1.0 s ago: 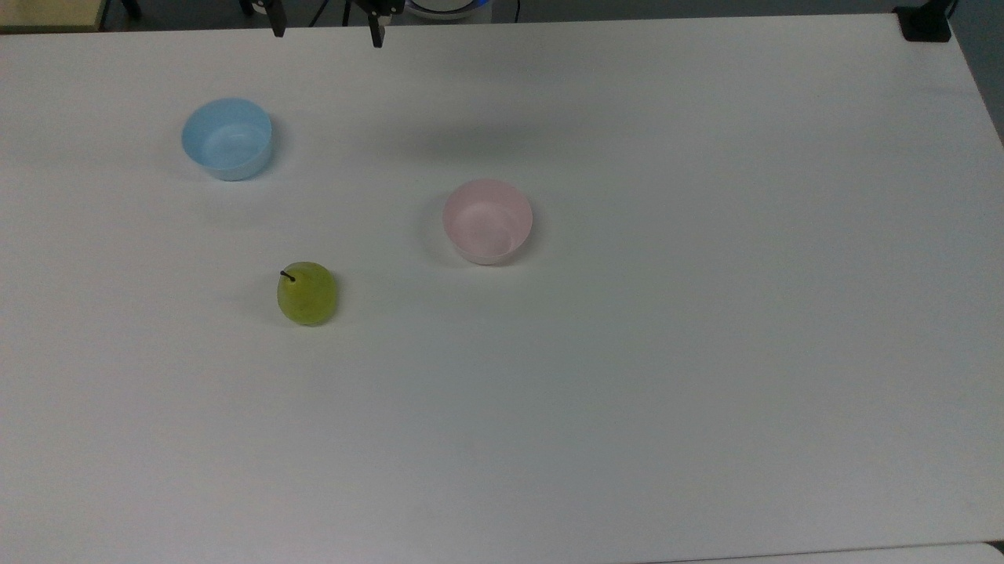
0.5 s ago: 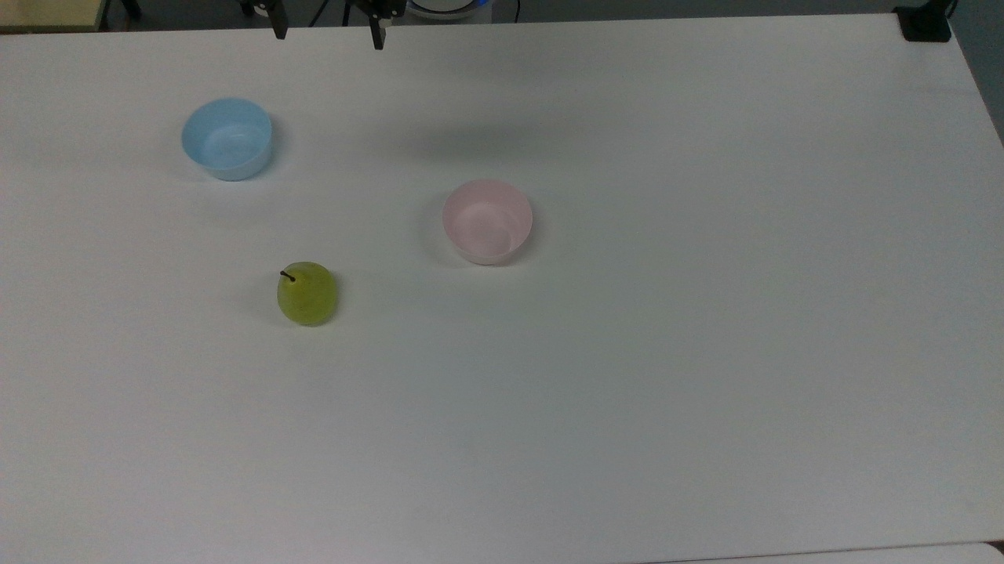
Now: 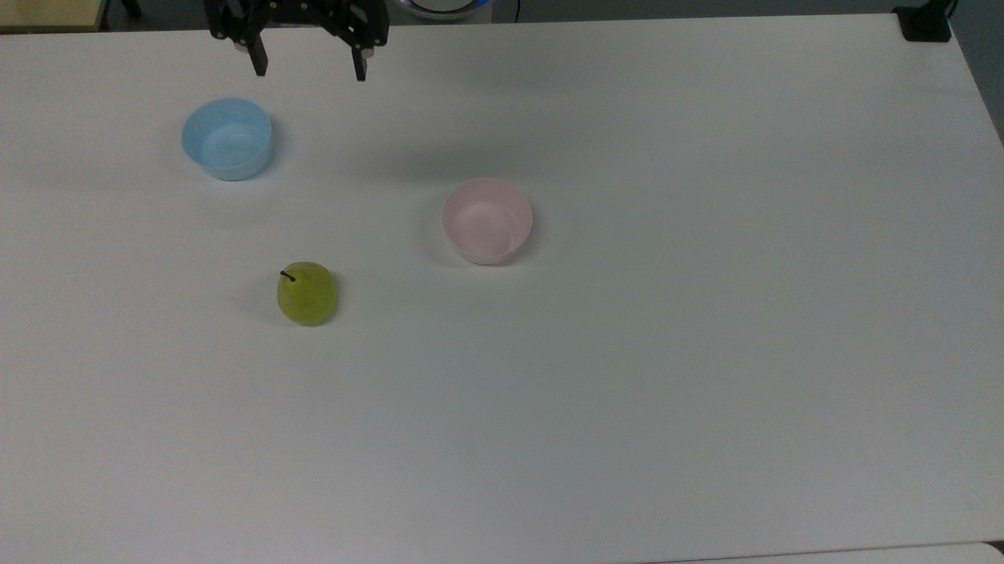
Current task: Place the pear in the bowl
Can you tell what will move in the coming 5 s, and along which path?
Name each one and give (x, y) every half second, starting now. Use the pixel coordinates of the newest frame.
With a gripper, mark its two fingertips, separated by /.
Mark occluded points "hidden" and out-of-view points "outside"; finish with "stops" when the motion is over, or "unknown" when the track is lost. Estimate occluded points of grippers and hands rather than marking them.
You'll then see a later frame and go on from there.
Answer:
green pear: (308, 293) (308, 293) (308, 293) (308, 293) (305, 295) (325, 250) (400, 208) (463, 204) (485, 219) stops
gripper: (267, 68)/(357, 72) (249, 160)/(335, 159) (259, 241)/(337, 240) (256, 283)/(329, 282) (274, 300)/(332, 299) (284, 262)/(340, 259) (372, 208)/(426, 208) (446, 200)/(497, 202) (464, 224)/(513, 224) (458, 224)/(524, 224) (414, 162)/(491, 168)

